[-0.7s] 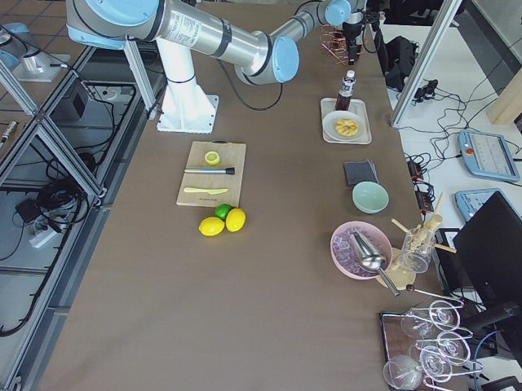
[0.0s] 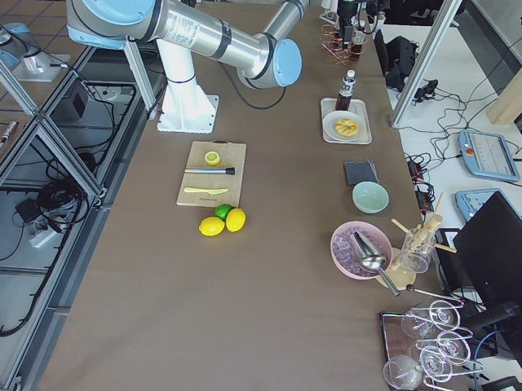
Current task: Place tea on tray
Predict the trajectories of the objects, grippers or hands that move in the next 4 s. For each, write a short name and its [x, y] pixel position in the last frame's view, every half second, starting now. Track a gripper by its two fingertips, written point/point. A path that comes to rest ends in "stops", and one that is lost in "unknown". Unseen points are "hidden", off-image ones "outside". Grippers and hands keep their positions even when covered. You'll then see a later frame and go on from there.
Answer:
robot's right gripper: [338, 46]/[342, 57] [329, 90]/[337, 102] [320, 156]/[331, 175] [307, 209]/[315, 235] [308, 244]/[313, 272] [308, 249]/[313, 278] [310, 251]/[315, 280] [307, 254]/[312, 283] [307, 253]/[312, 283]

